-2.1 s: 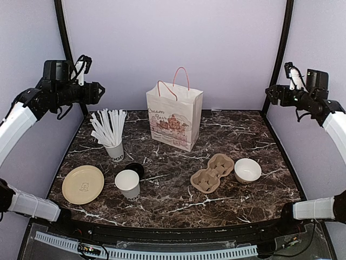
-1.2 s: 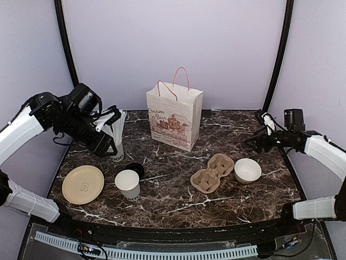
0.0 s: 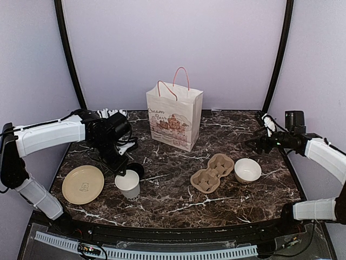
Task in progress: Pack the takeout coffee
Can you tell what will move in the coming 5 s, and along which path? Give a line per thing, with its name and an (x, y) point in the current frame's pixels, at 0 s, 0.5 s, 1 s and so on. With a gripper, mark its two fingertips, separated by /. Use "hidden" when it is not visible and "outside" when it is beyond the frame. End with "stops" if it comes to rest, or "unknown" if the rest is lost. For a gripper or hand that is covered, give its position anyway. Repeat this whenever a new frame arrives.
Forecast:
white paper coffee cup: (128, 185) (151, 180) (178, 184) (185, 186) stops
black cup lid: (134, 172) (134, 172) (134, 172) (134, 172) (134, 172) (134, 172) (134, 172) (136, 167) (158, 136) (175, 107) (178, 100)
robot's left gripper: (121, 173)/(125, 175) (144, 168)/(145, 168) (174, 174)/(174, 174) (175, 171)/(180, 176) (140, 162)/(150, 170) (138, 169)/(148, 175) (138, 172)/(145, 175) (139, 173)/(141, 175) (165, 135)/(167, 136) (181, 117)/(181, 119) (180, 101)/(181, 103)
robot's right gripper: (246, 143)/(255, 133) (246, 143)/(255, 134) (246, 143)/(256, 133) (246, 144)/(255, 135) (245, 145)/(254, 136) (245, 145)/(254, 136) (245, 145)/(254, 136) (245, 145)/(254, 136) (238, 112)/(245, 105) (208, 96)/(208, 97) (190, 99)/(186, 102)

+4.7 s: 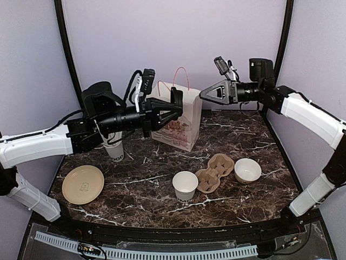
black cup lid: (176, 100) (179, 100) (182, 100) (184, 100) (184, 100) (189, 110) (188, 145) (186, 171) (186, 176) (185, 180) (185, 184)
robot's left gripper: (181, 109)/(182, 111) (181, 101)/(182, 102) (187, 107)/(188, 109) (188, 107)/(189, 109) (189, 107)/(190, 109) (173, 118)/(180, 130) (129, 129)/(141, 137) (119, 128)/(132, 135) (116, 131)/(129, 138) (117, 132)/(129, 139) (119, 134)/(132, 141)
robot's right gripper: (201, 95)/(200, 97) (190, 97)/(183, 101) (189, 95)/(182, 98) (188, 96)/(182, 99) (187, 100)/(182, 101) (188, 110)/(191, 101) (182, 155)/(181, 137) (187, 177)/(183, 160) (187, 184)/(181, 167) (187, 188)/(180, 170) (188, 191)/(180, 173)

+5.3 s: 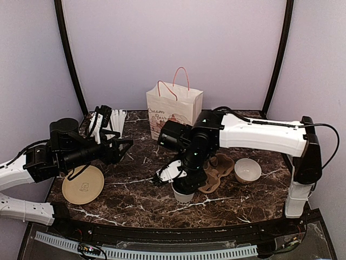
robot's left gripper: (120, 134)/(132, 142) (119, 133)/(131, 141) (119, 134)/(132, 141) (141, 161)/(152, 165) (158, 179)/(167, 179) (167, 184)/(173, 183) (168, 187)/(174, 186) (168, 187)/(174, 186) (169, 189)/(174, 188) (165, 185)/(172, 185) (166, 167)/(175, 167)
robot's right gripper: (189, 190)/(181, 172) (188, 191)/(180, 173) (189, 191)/(180, 169) (198, 173)/(195, 154) (202, 166)/(204, 163) (197, 169)/(199, 168) (196, 175)/(197, 175) (195, 177)/(196, 176) (195, 178)/(197, 177) (192, 170)/(194, 167) (201, 177)/(202, 170)

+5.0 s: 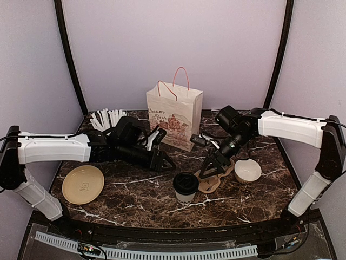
white paper coffee cup: (185, 189) (185, 189) (184, 189) (183, 187) (183, 187) (182, 185) (183, 185) (183, 185) (183, 185) (183, 183) (193, 155)
black cup lid: (185, 184) (185, 184) (185, 184) (183, 182) (183, 181) (182, 180) (183, 179) (183, 179) (183, 179) (183, 177) (195, 147)
robot's left gripper: (166, 167)/(175, 167) (173, 167)/(180, 167) (177, 172)/(183, 171) (172, 174)/(176, 174) (172, 174)/(176, 173) (168, 174)/(173, 174) (165, 161)/(173, 162) (141, 145)/(154, 144) (138, 151)/(152, 150) (137, 152)/(151, 152) (137, 148)/(151, 149)
robot's right gripper: (201, 177)/(202, 170) (196, 188)/(200, 178) (194, 189)/(199, 178) (194, 187)/(201, 175) (194, 186)/(201, 175) (195, 180)/(200, 169) (195, 174)/(197, 157) (187, 183)/(184, 160) (185, 188)/(182, 168) (184, 183)/(182, 167) (195, 150)/(197, 135)

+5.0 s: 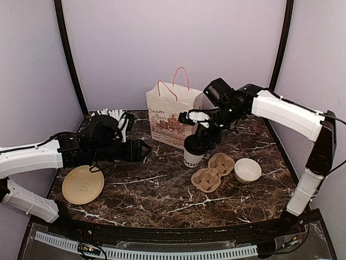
white paper coffee cup: (194, 153) (237, 134) (253, 139) stops
black cup lid: (196, 145) (239, 126) (255, 131) stops
brown cardboard cup carrier: (213, 173) (213, 173) (213, 173) (213, 173) (213, 173) (213, 173) (213, 173) (210, 170) (206, 170) (204, 174) (180, 182)
robot's left gripper: (137, 148)/(151, 149) (140, 148)/(154, 150) (143, 148)/(156, 151) (146, 152)/(158, 155) (140, 147)/(153, 150) (162, 155)/(171, 160) (187, 172)/(198, 177) (186, 177)/(196, 182) (194, 173)/(202, 178) (190, 181)/(195, 184) (161, 187)/(164, 189)
robot's right gripper: (195, 150)/(197, 135) (238, 125)/(244, 115) (250, 133)/(258, 126) (249, 124)/(259, 117) (221, 92)/(230, 85) (216, 108)/(224, 101) (234, 119)/(245, 111) (237, 120)/(247, 112) (236, 122)/(246, 115) (235, 124)/(246, 116) (235, 126)/(245, 118)

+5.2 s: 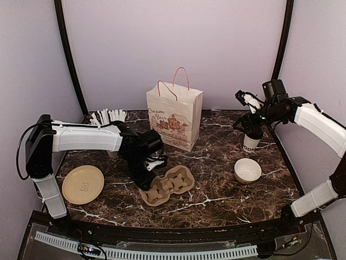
brown cardboard cup carrier: (167, 186) (158, 185) (158, 185) (158, 185) (158, 186) (158, 186) (156, 182) (149, 175) (140, 170) (137, 160) (133, 143)
robot's left gripper: (145, 187)/(148, 190) (134, 172)/(141, 180) (154, 172)/(161, 179) (157, 178)/(163, 184) (157, 183)/(161, 188) (157, 184)/(162, 188) (156, 184)/(159, 188) (148, 175)/(152, 178) (138, 170)/(142, 173) (135, 161)/(139, 164) (131, 142)/(135, 145)
robot's right gripper: (234, 126)/(245, 118) (235, 126)/(245, 118) (234, 126)/(244, 118) (234, 128)/(244, 119) (234, 128)/(244, 119) (230, 123)/(239, 115) (204, 102)/(212, 93) (176, 97)/(185, 87) (186, 78)/(197, 69) (182, 81)/(192, 75) (186, 80)/(187, 80)

